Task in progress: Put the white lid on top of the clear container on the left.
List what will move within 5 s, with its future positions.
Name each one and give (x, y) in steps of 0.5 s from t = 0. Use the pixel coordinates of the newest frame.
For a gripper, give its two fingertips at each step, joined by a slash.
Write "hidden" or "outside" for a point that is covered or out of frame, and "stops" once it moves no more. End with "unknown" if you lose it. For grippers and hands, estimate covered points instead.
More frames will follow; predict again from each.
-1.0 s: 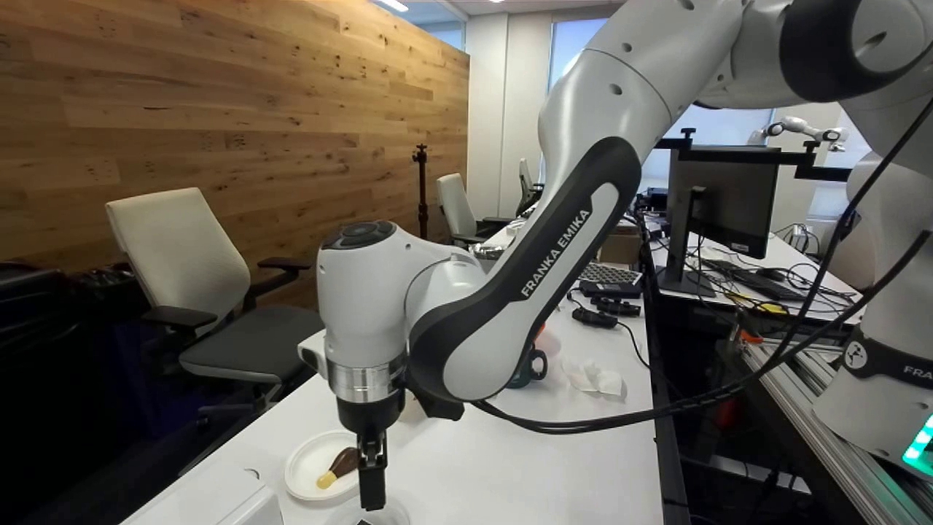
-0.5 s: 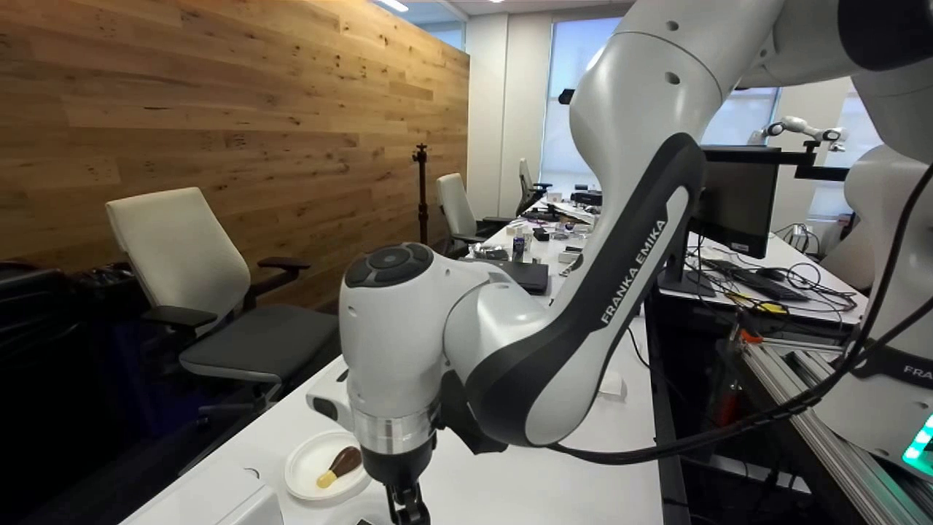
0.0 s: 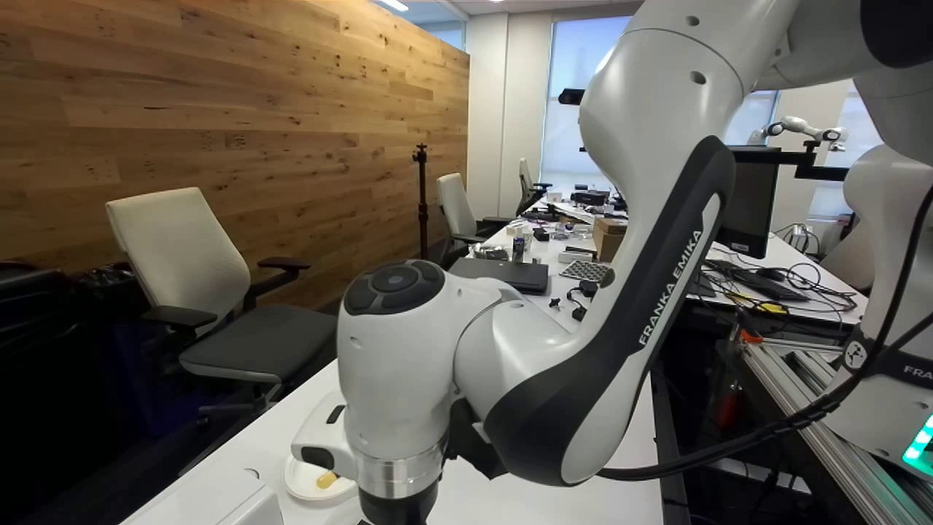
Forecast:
white lid with marker tag: (359, 524) (359, 524) (359, 524) (359, 524) (343, 524) (336, 524) (332, 524) stops
gripper: (383, 522)/outside outside outside outside outside outside outside (345, 499)/outside (337, 468)/outside (334, 477)/(346, 512) (338, 496)/(339, 498)

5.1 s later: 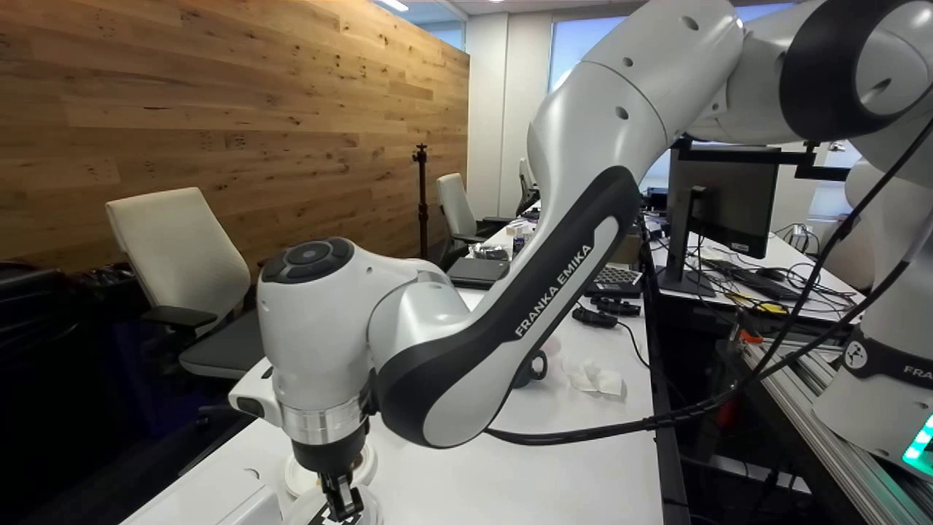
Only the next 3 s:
white lid with marker tag: (328, 522) (322, 520) (313, 513) stops
white box: (214, 516) (209, 515) (195, 512) stops
gripper: (337, 504)/(337, 505) outside (327, 519)/(327, 519) (332, 492)/(332, 493) (370, 467)/(370, 467) (403, 431)/(403, 431) (409, 404)/(406, 413)

